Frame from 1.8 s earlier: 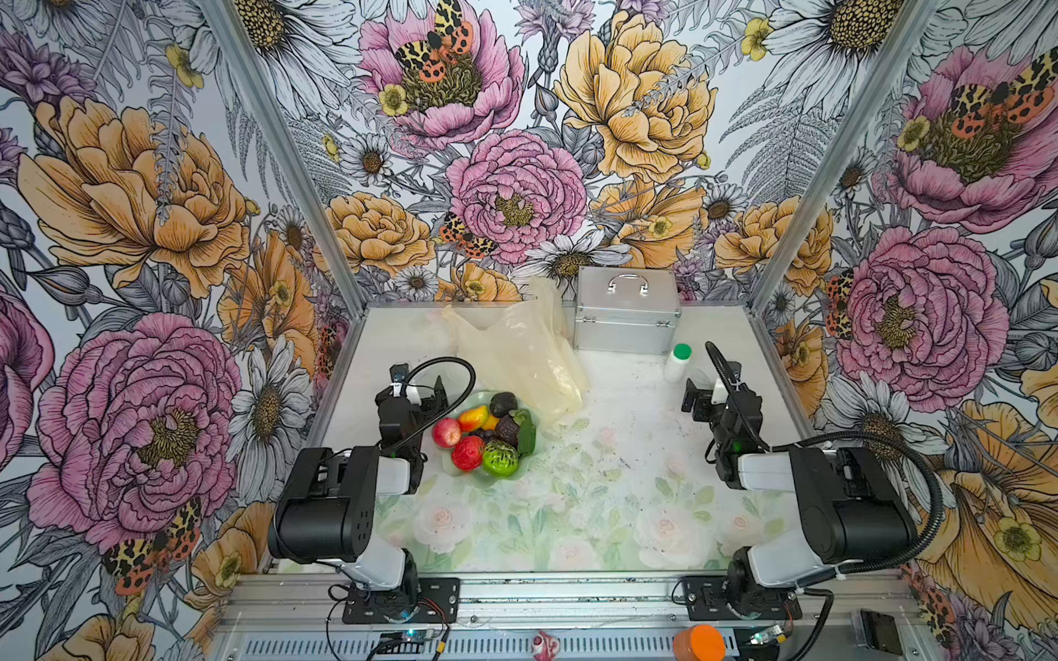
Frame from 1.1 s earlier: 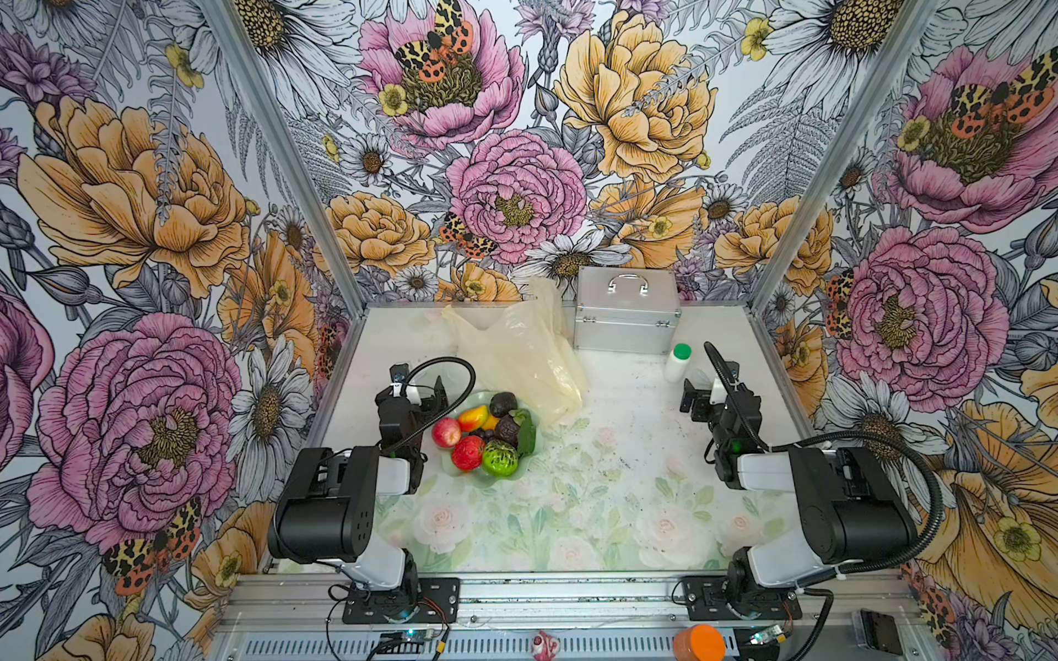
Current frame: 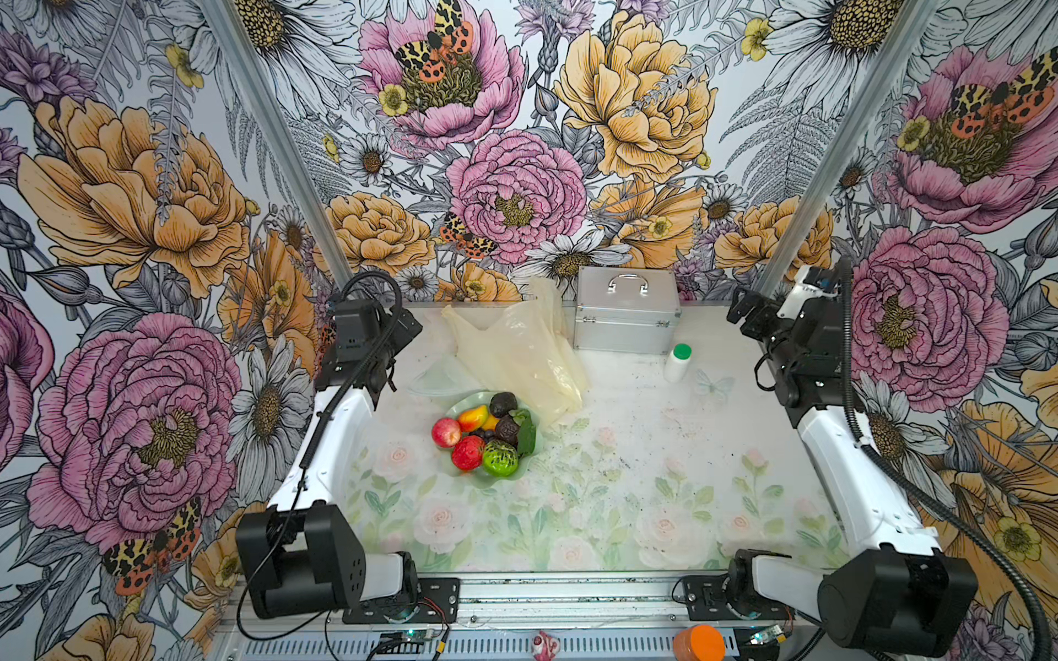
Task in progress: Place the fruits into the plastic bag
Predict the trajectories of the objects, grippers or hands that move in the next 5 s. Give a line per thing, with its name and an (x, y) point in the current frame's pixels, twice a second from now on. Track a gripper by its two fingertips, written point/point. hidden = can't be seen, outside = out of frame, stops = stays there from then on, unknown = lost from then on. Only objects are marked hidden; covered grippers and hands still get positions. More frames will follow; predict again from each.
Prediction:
translucent plastic bag with orange print: (522, 350) (522, 350) (522, 350) (522, 350) (522, 350) (522, 350) (521, 345) (518, 334) (494, 318) (502, 308) (543, 311)
robot's left gripper: (380, 343)/(411, 313) (433, 341)/(450, 306) (447, 336)/(455, 309) (452, 327)/(458, 305) (454, 318)/(456, 308) (455, 313)/(455, 313) (456, 297)/(456, 296) (458, 273)/(458, 273) (453, 229)/(453, 228) (480, 215)/(480, 214) (594, 235)/(595, 235)
robot's right gripper: (736, 290)/(778, 308) (687, 304)/(717, 324) (675, 314)/(704, 335) (672, 321)/(700, 341) (670, 325)/(699, 346) (669, 328)/(697, 350) (671, 331)/(699, 352) (674, 337)/(702, 359) (678, 338)/(704, 362) (686, 342)/(710, 366) (697, 350)/(720, 375)

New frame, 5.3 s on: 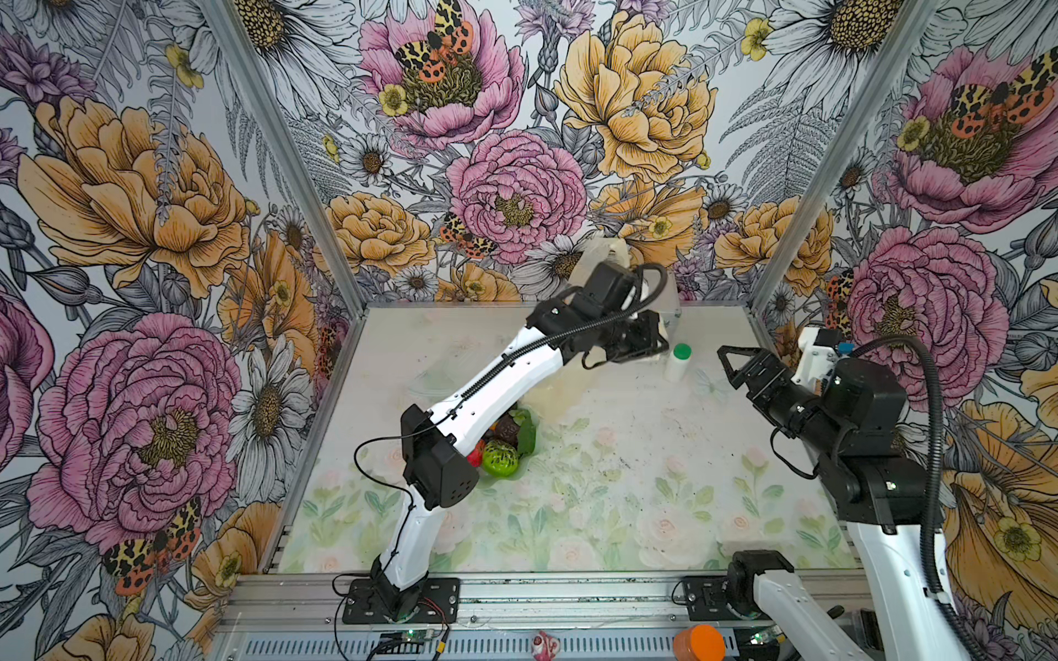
translucent plastic bag with orange print: (589, 322) (603, 358) (617, 394) (628, 379) (630, 376) (627, 381) (621, 361) (618, 344) (638, 287) (674, 182) (606, 275)
robot's left gripper: (666, 343)/(666, 343) (621, 393)/(622, 393) (598, 395)/(598, 395) (603, 391)/(603, 391) (604, 392)/(604, 392) (598, 394)/(599, 394) (571, 384)/(572, 384) (511, 344)/(512, 344) (506, 343)/(506, 343) (557, 182)/(558, 182) (529, 396)/(530, 396)
robot's right gripper: (721, 349)/(746, 376) (727, 351)/(758, 381) (702, 379)/(741, 406) (679, 425)/(714, 454) (671, 410)/(704, 434) (665, 391)/(688, 407) (678, 385)/(679, 386) (722, 297)/(723, 297) (712, 314)/(713, 314) (799, 111)/(800, 112) (689, 416)/(689, 417)

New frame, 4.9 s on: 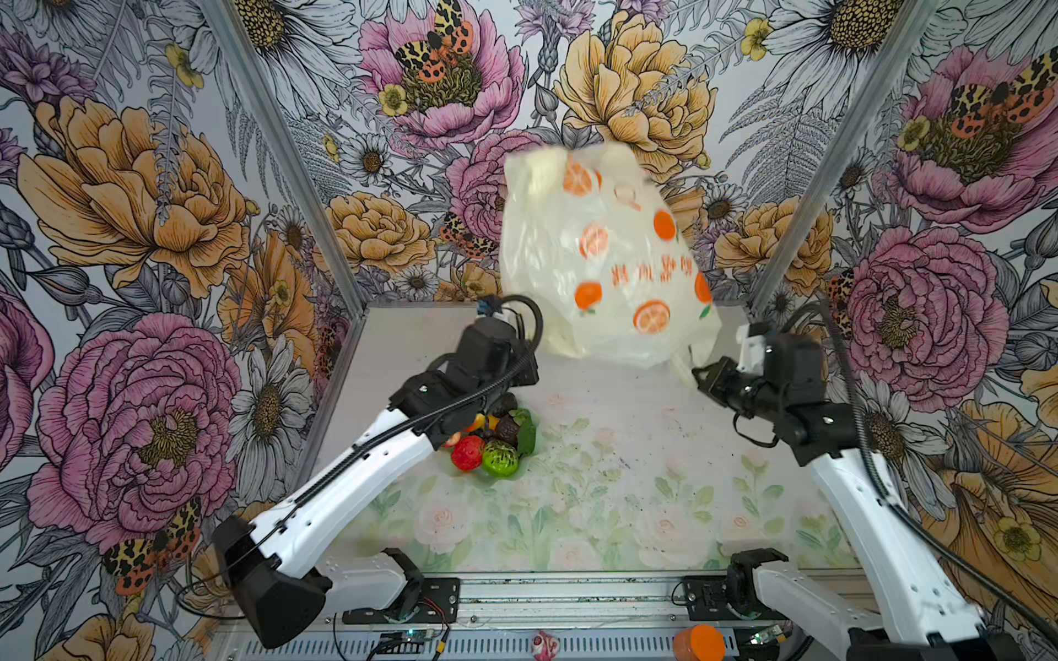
translucent plastic bag with orange print: (602, 261) (625, 330) (603, 385) (719, 156) (603, 314) (530, 298) (483, 347) (461, 349) (457, 349) (462, 351) (469, 358)
robot's left gripper: (529, 347)/(530, 347) (518, 310)/(518, 310) (526, 334)/(527, 334) (578, 176)/(579, 176) (516, 390)/(517, 390) (452, 331)/(452, 330) (402, 361)/(402, 361) (406, 390)/(406, 390) (406, 395)/(407, 395) (408, 399)/(409, 399) (416, 395)/(416, 395)
robot's right gripper: (695, 368)/(696, 368) (737, 283)/(737, 284) (696, 332)/(697, 332) (837, 103)/(837, 103) (660, 398)/(661, 398) (616, 312)/(617, 312) (553, 304)/(553, 304) (536, 318)/(537, 318) (526, 319)/(532, 321) (547, 309)/(567, 318) (596, 383)/(616, 393)

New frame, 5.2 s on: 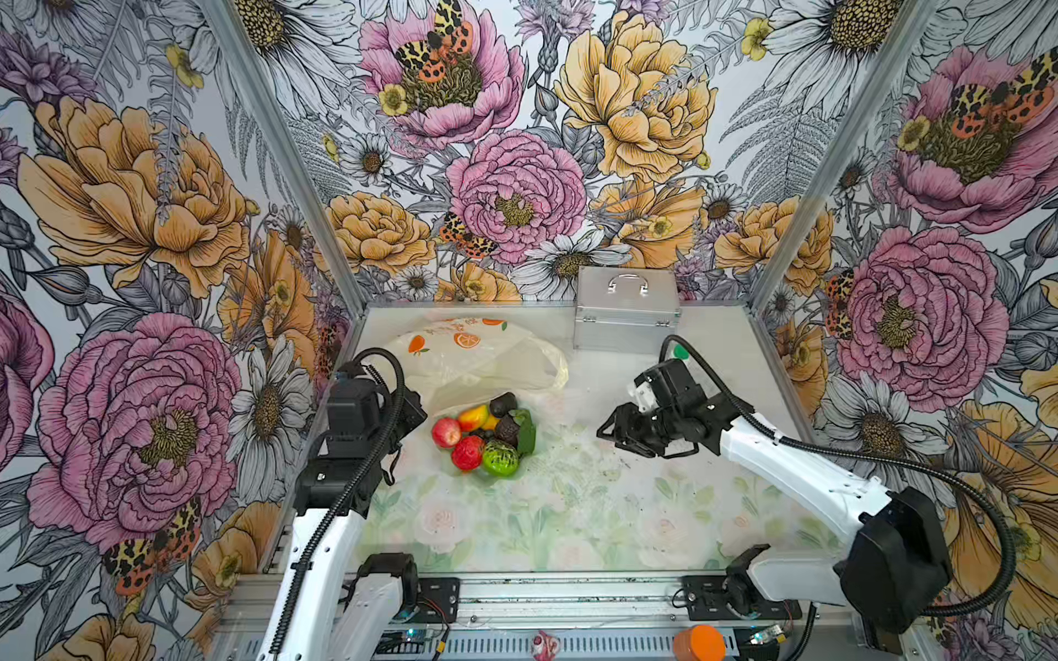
pale green glass plate: (486, 435) (486, 435) (486, 435) (486, 435) (486, 435) (485, 434) (483, 433) (495, 433) (536, 436) (579, 439) (600, 440)
dark brown wrinkled fruit: (506, 430) (506, 430) (506, 430) (506, 430) (506, 430) (505, 429) (504, 427) (513, 429) (555, 434) (597, 440) (619, 444)
pink-red peach: (446, 433) (446, 433) (446, 433) (446, 433) (446, 433) (445, 431) (445, 428) (457, 427) (499, 423) (542, 420) (564, 420)
red apple: (468, 453) (468, 453) (468, 453) (468, 453) (468, 453) (466, 452) (465, 450) (475, 449) (515, 448) (555, 447) (576, 448)
green spotted custard apple: (501, 459) (501, 459) (501, 459) (501, 459) (501, 459) (499, 458) (496, 456) (507, 459) (544, 462) (582, 466) (603, 468)
yellow-orange mango: (473, 416) (473, 416) (473, 416) (473, 416) (473, 416) (473, 415) (473, 415) (485, 415) (527, 415) (571, 416) (594, 419)
dark avocado: (503, 403) (503, 403) (503, 403) (503, 403) (503, 403) (504, 403) (504, 402) (515, 403) (558, 407) (602, 412) (626, 418)
long green fruit: (526, 435) (526, 435) (526, 435) (526, 435) (526, 435) (525, 434) (523, 433) (533, 434) (573, 440) (614, 448) (636, 456)
robot's left gripper: (417, 396)/(418, 395) (418, 396)/(419, 396) (418, 397)/(419, 397) (418, 399)/(419, 398) (421, 400)/(421, 400) (422, 400)/(422, 400) (422, 400)/(422, 400) (421, 400)/(422, 400) (420, 403)/(421, 402) (422, 409)/(422, 409) (427, 418)/(428, 418)
robot's right gripper: (598, 433)/(616, 443) (563, 441)/(577, 447) (543, 447)/(555, 451) (537, 443)/(546, 445) (536, 442)/(542, 443) (537, 443)/(539, 444) (536, 443)/(537, 443) (544, 446)/(545, 446) (584, 449)/(585, 449) (626, 465)/(627, 466) (648, 476)/(653, 478)

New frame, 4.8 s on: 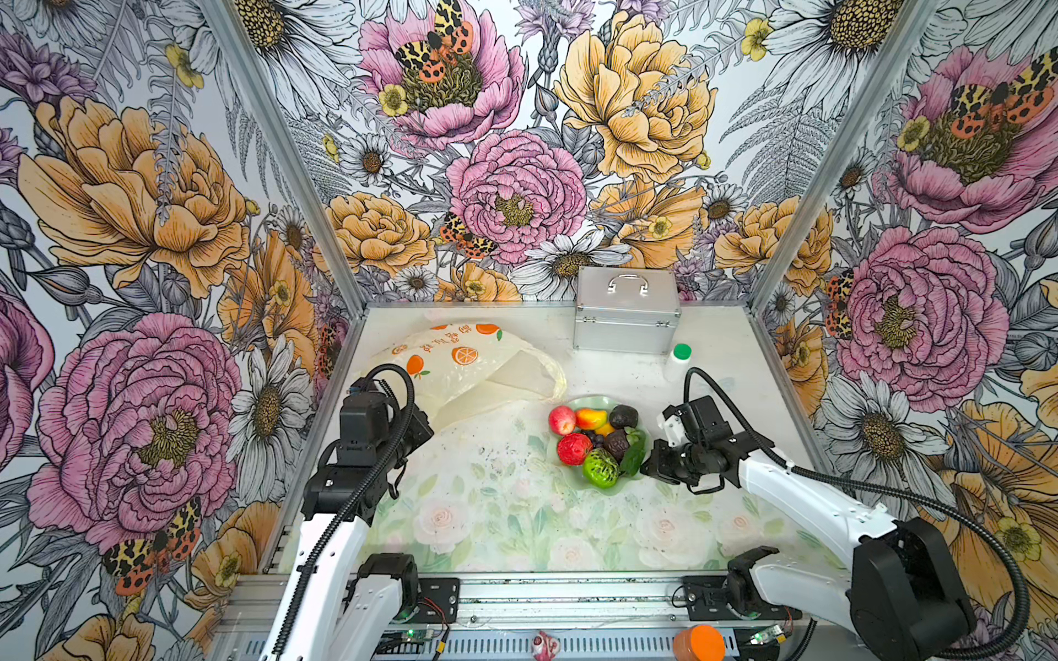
robot's right gripper: (643, 470)/(643, 470) (653, 476)/(669, 482) (652, 420)/(684, 432) (620, 439)/(660, 440) (614, 439)/(651, 440) (612, 437)/(642, 438) (611, 440)/(642, 440) (618, 440)/(637, 440) (615, 434)/(643, 435) (615, 445)/(655, 447) (612, 446)/(646, 449)

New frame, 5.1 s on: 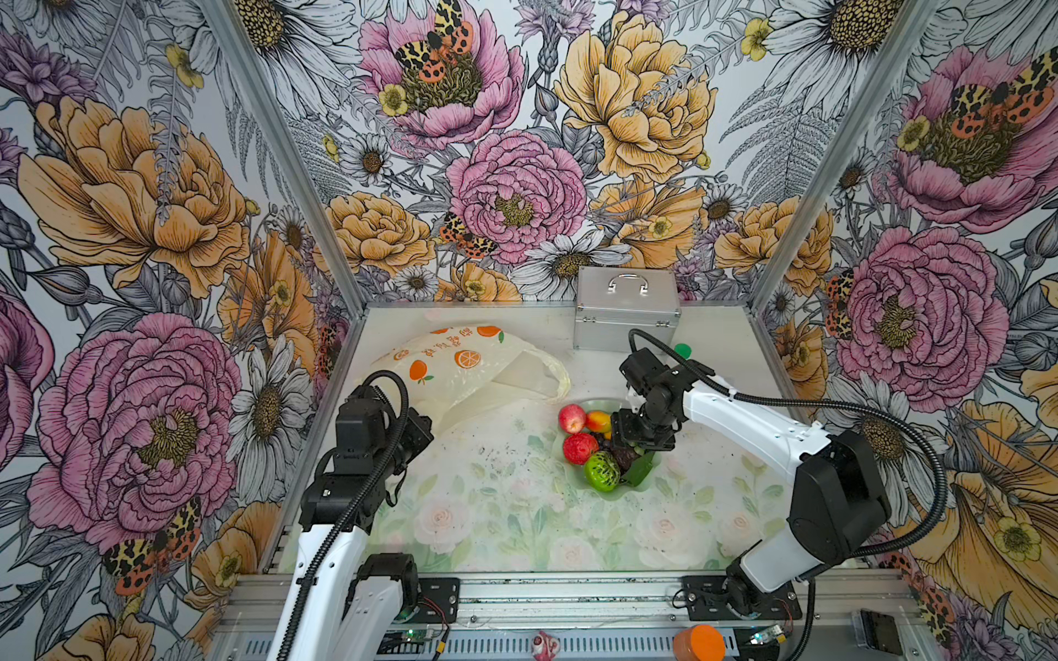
translucent plastic bag with orange print: (466, 370) (466, 370) (466, 370) (466, 370) (467, 372) (469, 377) (469, 377) (468, 377) (458, 373) (449, 369) (443, 367)
dark brown wrinkled fruit: (622, 451) (622, 451) (627, 443) (629, 421) (612, 398) (560, 400) (526, 407) (493, 415) (491, 401) (489, 388) (488, 380)
robot's left gripper: (429, 421)/(430, 420) (428, 421)/(429, 420) (428, 421)/(428, 421) (428, 419)/(428, 418) (431, 418)/(432, 417) (440, 420)/(440, 419) (454, 414)/(454, 414) (471, 406)/(472, 405) (484, 406)/(484, 406) (488, 410)/(489, 410) (478, 411)/(478, 410)
robot's right gripper: (612, 447)/(644, 449) (613, 451)/(642, 454) (616, 446)/(638, 448) (624, 412)/(644, 418) (603, 379)/(618, 389) (546, 387)/(561, 396) (500, 398)/(515, 405) (484, 406)/(499, 416) (480, 388)/(492, 406) (474, 369)/(488, 394) (480, 367)/(497, 389)

